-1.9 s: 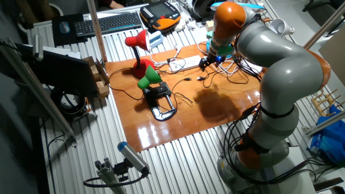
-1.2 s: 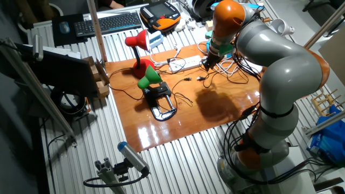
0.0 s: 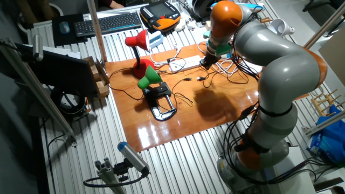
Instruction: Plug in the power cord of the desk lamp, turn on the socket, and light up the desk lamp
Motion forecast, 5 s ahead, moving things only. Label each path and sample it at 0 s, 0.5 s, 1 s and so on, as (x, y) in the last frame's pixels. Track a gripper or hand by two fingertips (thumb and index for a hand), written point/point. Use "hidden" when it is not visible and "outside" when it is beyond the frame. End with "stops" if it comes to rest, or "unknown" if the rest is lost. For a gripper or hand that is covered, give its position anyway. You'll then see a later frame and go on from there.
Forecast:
gripper: (207, 69)/(207, 69) (204, 69)/(204, 69) (202, 69)/(202, 69) (200, 68)/(200, 68) (196, 68)/(196, 68) (192, 68)/(192, 68) (190, 67)/(190, 67) stops

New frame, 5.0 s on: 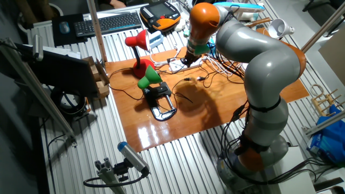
gripper: (188, 66)/(188, 66) (188, 66)/(188, 66) (182, 65)/(182, 65) (177, 63)/(177, 63) (174, 61)/(174, 61) (175, 60)/(175, 60) (175, 60)/(175, 60) (175, 60)/(175, 60) (174, 60)/(174, 60) (174, 58)/(174, 58) (172, 55)/(172, 55)

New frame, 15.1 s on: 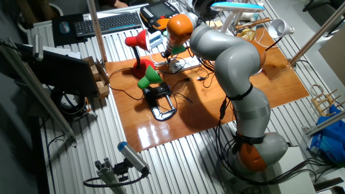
human hand: (124, 4)/(128, 6) (124, 4)/(128, 6) (124, 4)/(128, 6) (124, 4)/(128, 6) (124, 4)/(128, 6) (124, 4)/(128, 6) (124, 4)/(128, 6) (124, 4)/(128, 6) (124, 4)/(128, 6) (127, 3)/(132, 6) (132, 1)/(136, 5)

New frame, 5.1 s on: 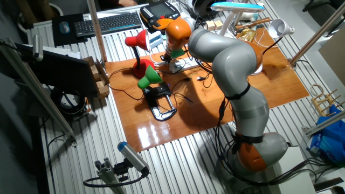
black power plug: (169, 60) (169, 60) (169, 58) (171, 57) (173, 57) (174, 57) (175, 57) (176, 57) (177, 58) (179, 58) (180, 59)
human hand: (133, 1)/(137, 4) (129, 2)/(133, 5) (121, 4)/(125, 7) stops
gripper: (166, 61)/(170, 59) (167, 60)/(169, 59) (166, 58)/(168, 58) (168, 56)/(170, 56) (171, 56)/(173, 56) (173, 57)/(174, 56) (173, 57)/(175, 56) (174, 56)/(176, 56) (176, 57)/(178, 57) (177, 58)/(179, 58) (179, 59)/(181, 59)

